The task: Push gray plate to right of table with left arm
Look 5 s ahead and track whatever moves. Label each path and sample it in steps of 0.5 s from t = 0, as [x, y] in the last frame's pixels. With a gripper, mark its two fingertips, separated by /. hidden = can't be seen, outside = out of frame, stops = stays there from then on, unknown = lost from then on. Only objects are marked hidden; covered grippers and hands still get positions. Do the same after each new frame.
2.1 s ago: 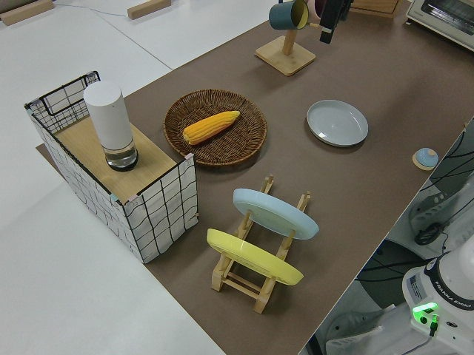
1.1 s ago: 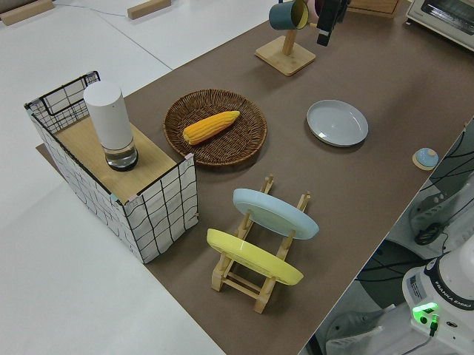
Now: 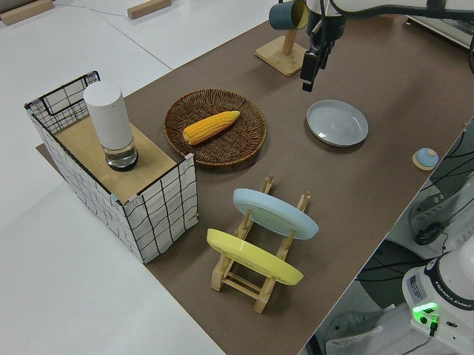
gray plate: [338, 123] [338, 123] [338, 123] [338, 123] [338, 123] [338, 123] [339, 121] [341, 117] [348, 110] [361, 100] [374, 92]
robot gripper: [307, 91]/[308, 89] [306, 110]/[307, 108] [311, 129]/[313, 127] [318, 145]/[319, 143] [323, 151]/[324, 149] [326, 149]/[328, 147] [331, 144]/[332, 142] [335, 140]/[337, 138] [345, 133]/[347, 131] [359, 123]/[361, 121] [373, 114]/[374, 112]

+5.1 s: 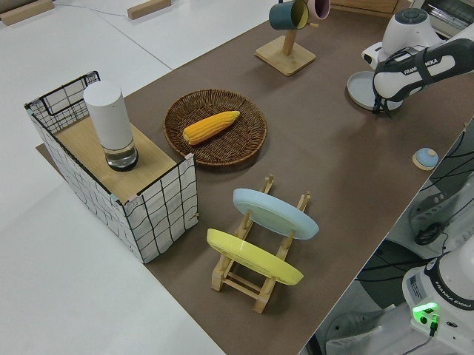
gray plate: [376, 91] [381, 87] [389, 80] [393, 77] stops
robot gripper: [375, 113]/[376, 111] [382, 108]/[383, 106] [390, 101]/[392, 98] [395, 97]/[396, 95] [396, 97]/[398, 95] [393, 99]/[394, 97] [386, 102]/[388, 100] [380, 106]/[381, 104] [358, 103]/[359, 101] [337, 93]/[338, 91] [321, 75]/[323, 73]

